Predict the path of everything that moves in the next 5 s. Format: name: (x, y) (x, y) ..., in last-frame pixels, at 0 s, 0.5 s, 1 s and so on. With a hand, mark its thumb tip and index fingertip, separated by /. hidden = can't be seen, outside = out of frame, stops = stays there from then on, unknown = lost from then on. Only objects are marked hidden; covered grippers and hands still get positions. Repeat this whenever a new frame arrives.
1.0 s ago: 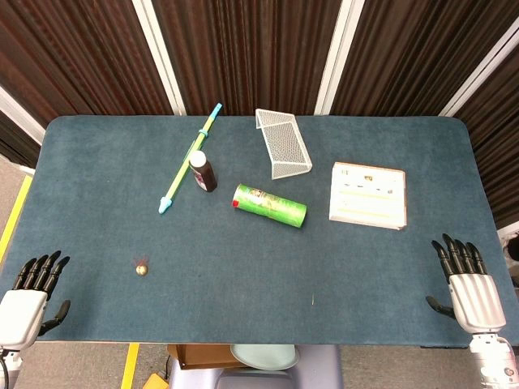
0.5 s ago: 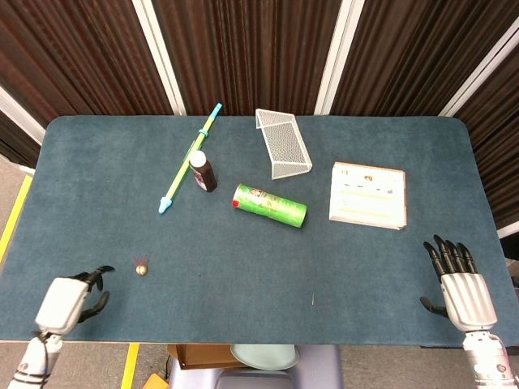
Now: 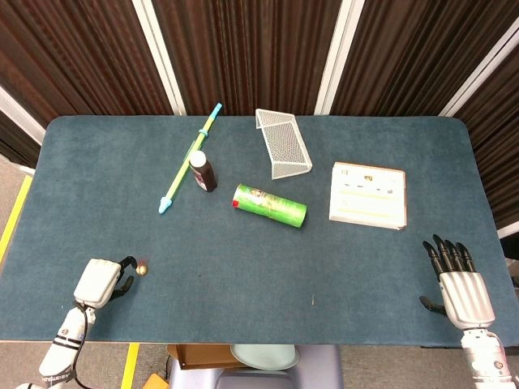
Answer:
left robot hand: (131, 277)/(135, 266) (135, 272)/(139, 263) (135, 271)/(138, 264) (137, 271)/(139, 265) (139, 271)/(141, 265) (140, 271)/(141, 265) (140, 271)/(141, 265) (140, 271)/(141, 266) (133, 268)/(134, 263) stops

